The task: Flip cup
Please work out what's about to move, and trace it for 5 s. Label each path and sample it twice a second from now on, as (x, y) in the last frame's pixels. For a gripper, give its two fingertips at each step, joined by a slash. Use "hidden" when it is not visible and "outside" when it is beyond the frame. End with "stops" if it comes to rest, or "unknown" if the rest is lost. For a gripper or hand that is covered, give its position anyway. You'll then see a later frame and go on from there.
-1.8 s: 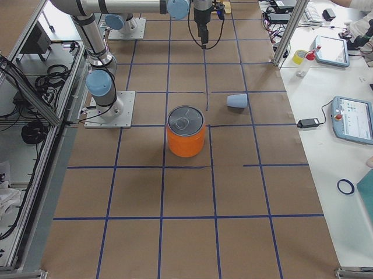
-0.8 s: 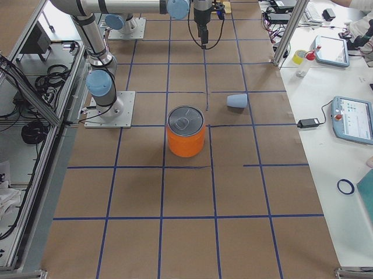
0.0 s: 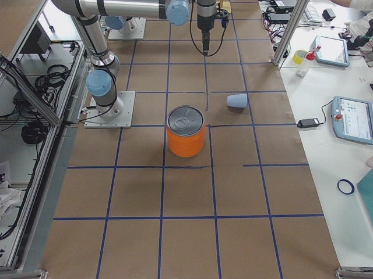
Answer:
light blue cup: (237, 101) (237, 101) (237, 101) (237, 101) (237, 101) (237, 101) (237, 101) (237, 101) (240, 92) (243, 81) (228, 54)
robot's right gripper: (205, 44)/(205, 55) (206, 43)/(206, 55) (205, 44)/(205, 56) (213, 62)/(213, 72) (230, 79)/(230, 90) (233, 91)/(231, 101) (236, 94)/(233, 104) (237, 97)/(234, 107) (240, 95)/(239, 104) (238, 73)/(241, 81) (222, 54)/(230, 58)

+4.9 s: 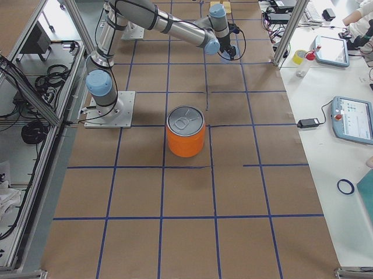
light blue cup: (229, 54) (219, 51) (214, 49) (212, 48) (212, 49) (213, 50) (213, 50) (212, 50) stops
robot's left gripper: outside/(195, 2) outside/(195, 2) outside/(195, 2) outside/(195, 2) outside/(195, 2) outside/(195, 2) outside/(195, 2) outside/(195, 2) outside/(203, 3) (213, 10)/(215, 13) (216, 22)/(219, 23)
robot's right gripper: (225, 56)/(232, 61) (214, 50)/(224, 51) (209, 52)/(219, 50) (207, 51)/(217, 49) (206, 51)/(217, 49) (207, 49)/(219, 47) (213, 49)/(225, 50) (220, 55)/(233, 61) (224, 57)/(231, 68) (218, 54)/(220, 66) (218, 57)/(219, 69)

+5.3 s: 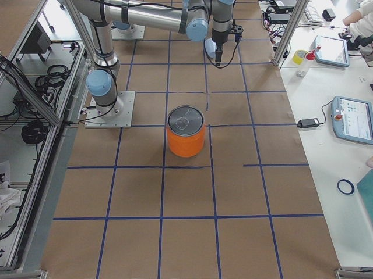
light blue cup: (210, 48) (211, 48) (211, 47) (213, 45) (216, 43) (219, 41) (219, 41) (219, 41) (220, 42) (217, 48) (214, 54)
robot's left gripper: (216, 30)/(219, 30) (211, 40)/(214, 39) (209, 44)/(211, 43) (213, 39)/(213, 39) (218, 34)/(219, 34) (219, 37)/(219, 38) (220, 39)/(220, 39) (220, 40)/(220, 41) (219, 41)/(219, 42) (219, 45)/(219, 45) (214, 55)/(214, 55)
robot's right gripper: (219, 55)/(218, 67) (212, 49)/(211, 61) (209, 46)/(208, 58) (208, 47)/(206, 58) (207, 48)/(206, 60) (207, 48)/(205, 60) (206, 49)/(204, 61) stops

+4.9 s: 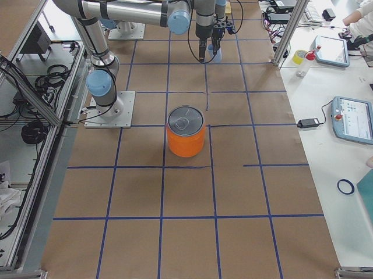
light blue cup: (215, 53) (211, 57) (211, 55) (217, 41) (223, 24) stops
robot's left gripper: (215, 54)/(215, 54) (210, 59)/(210, 59) (209, 58)/(210, 59) (223, 40)/(223, 41) (225, 24)/(225, 25) (221, 18)/(221, 19) (222, 22)/(222, 22) (222, 22)/(222, 23) (223, 17)/(223, 22) outside/(224, 8) outside

